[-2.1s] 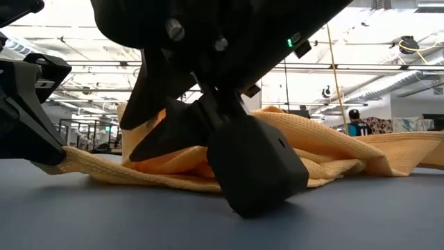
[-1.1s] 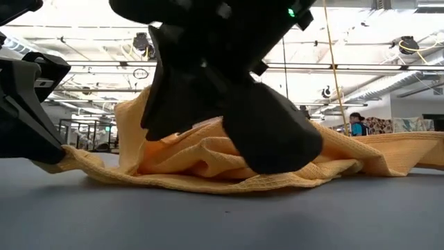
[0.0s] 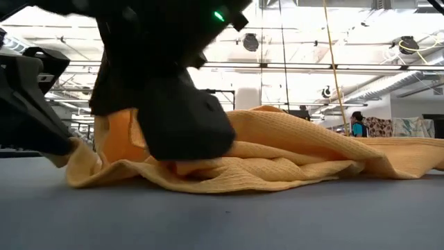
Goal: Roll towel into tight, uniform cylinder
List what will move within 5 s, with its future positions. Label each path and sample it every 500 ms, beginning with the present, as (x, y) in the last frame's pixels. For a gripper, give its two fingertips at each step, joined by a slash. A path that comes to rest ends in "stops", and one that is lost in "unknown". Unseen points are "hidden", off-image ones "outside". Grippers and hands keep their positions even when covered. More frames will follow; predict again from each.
yellow waffle towel: (244, 151) (236, 149) (233, 149) (213, 140) (217, 144) (213, 143) (216, 143) (205, 143) (205, 148) (203, 151) (198, 147)
robot's left gripper: (71, 148)/(70, 148) (14, 173)/(12, 174) (41, 158)/(39, 158) (32, 163)/(30, 164) (23, 164)/outside (74, 124)/(54, 115) (82, 141)/(77, 142) (13, 115)/(12, 115) outside outside outside
robot's right gripper: (96, 104)/(96, 101) (116, 81)/(114, 70) (112, 111)/(112, 98) (91, 50)/(92, 50) (99, 93)/(100, 93) (83, 80)/(84, 80) (86, 85)/(87, 85) (69, 89)/(70, 89) (95, 112)/(95, 112) (133, 74)/(142, 81) (325, 94)/(317, 85)

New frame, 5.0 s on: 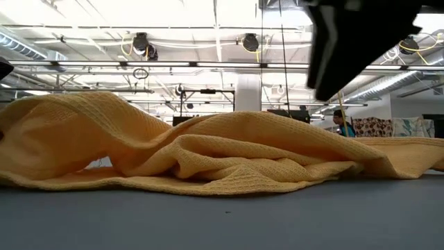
yellow waffle towel: (198, 147) (198, 147) (198, 147) (196, 149) (201, 153) (209, 160) (212, 163) (209, 155) (201, 133) (198, 135) (219, 151)
robot's left gripper: outside outside (38, 51)/(5, 37) (146, 117)/(145, 122) (142, 116)/(136, 119) (149, 120)/(144, 122) (159, 155)/(146, 161) (166, 136)/(166, 136) (123, 28)/(123, 28) (108, 39)/(108, 39) (115, 58)/(114, 55)
robot's right gripper: (325, 94)/(317, 85) (287, 77)/(283, 70) (221, 38)/(225, 40) (236, 97)/(236, 92) (254, 184)/(254, 184) (303, 89)/(302, 89) (297, 54)/(297, 53) (271, 32)/(271, 32) outside (337, 140)/(337, 140) (375, 124)/(375, 118)

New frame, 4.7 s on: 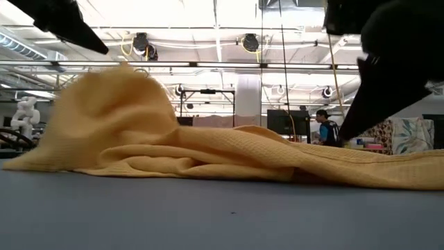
yellow waffle towel: (198, 142) (232, 157) (235, 156) (241, 134) (237, 113) (254, 109) (289, 111) (291, 111) (284, 109) (243, 104) (201, 105)
robot's left gripper: (109, 52)/(109, 51) (129, 55)/(128, 52) (156, 62)/(154, 59) (163, 60)/(162, 58) (175, 94)/(176, 96) (191, 133)/(191, 138) (206, 84)/(204, 81) (237, 107)/(230, 114) (233, 101)/(233, 102) (189, 36)/(190, 36) (172, 15)/(172, 15)
robot's right gripper: (344, 134)/(345, 133) (398, 145)/(393, 136) (392, 173)/(392, 172) (275, 26)/(275, 26) outside outside (314, 10)/(314, 11) (310, 9)/(310, 10) (298, 7)/(298, 7) (289, 35)/(290, 34) (271, 37)/(271, 37)

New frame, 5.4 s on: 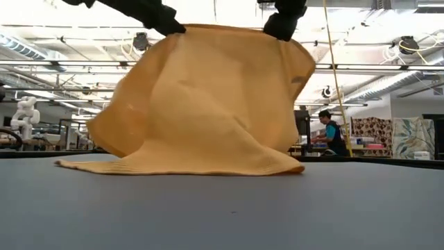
yellow waffle towel: (205, 108) (228, 125) (232, 128) (232, 129) (232, 130) (225, 127) (215, 119) (230, 119) (235, 131) (236, 134) (236, 135)
robot's left gripper: (182, 29)/(182, 29) (182, 79)/(184, 80) (156, 98)/(156, 97) (129, 123)/(125, 130) (136, 149)/(141, 162) (141, 123)/(141, 123) outside outside (138, 70)/(137, 68) (121, 120)/(115, 125) (133, 151)/(132, 161)
robot's right gripper: (284, 39)/(284, 39) (288, 47)/(288, 47) (292, 54)/(292, 54) (290, 56)/(290, 56) (289, 56)/(289, 56) (287, 52)/(287, 52) (290, 21)/(290, 21) (281, 1)/(281, 1) (287, 40)/(287, 40) (285, 46)/(285, 46) (284, 46)/(284, 46)

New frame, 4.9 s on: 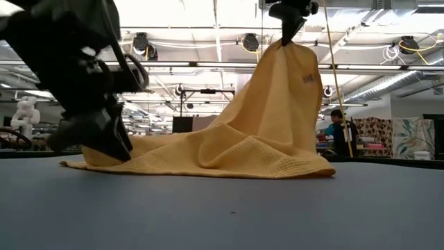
yellow waffle towel: (236, 135) (236, 136) (236, 136) (236, 136) (236, 136) (234, 135) (228, 134) (227, 133) (224, 142) stops
robot's left gripper: (131, 149)/(129, 159) (136, 154)/(136, 155) (91, 125)/(85, 129) (98, 134)/(75, 151) (103, 145)/(94, 154) (108, 128)/(108, 128) (116, 96)/(116, 96) (139, 86)/(139, 86) (125, 129)/(125, 130) (119, 135)/(113, 139) (99, 140)/(88, 146)
robot's right gripper: (284, 46)/(284, 46) (284, 46)/(284, 46) (283, 47)/(283, 47) (283, 47)/(283, 47) (282, 47)/(282, 47) (280, 44)/(280, 44) (280, 43)/(280, 43) (282, 43)/(282, 43) (282, 79)/(282, 79) (281, 85)/(281, 85) (279, 84)/(279, 84)

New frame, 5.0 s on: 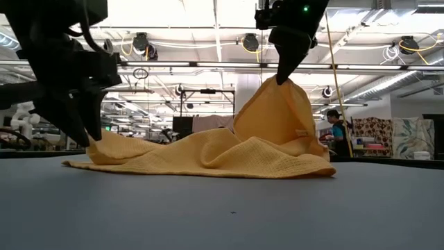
yellow waffle towel: (223, 145) (221, 142) (218, 139) (208, 139) (192, 141) (176, 144) (169, 144) stops
robot's left gripper: (99, 140)/(88, 146) (101, 149)/(89, 157) (120, 128)/(119, 128) (158, 32)/(158, 32) (159, 57)/(159, 57) (160, 74)/(160, 74) (153, 77)/(153, 77) (147, 78)/(147, 78) (151, 79)/(151, 79) stops
robot's right gripper: (279, 84)/(279, 84) (278, 84)/(278, 84) (282, 81)/(282, 81) (289, 70)/(289, 70) (286, 95)/(286, 95) (289, 109)/(291, 108) (305, 123)/(312, 122) (313, 154)/(324, 153) (312, 150)/(324, 151) stops

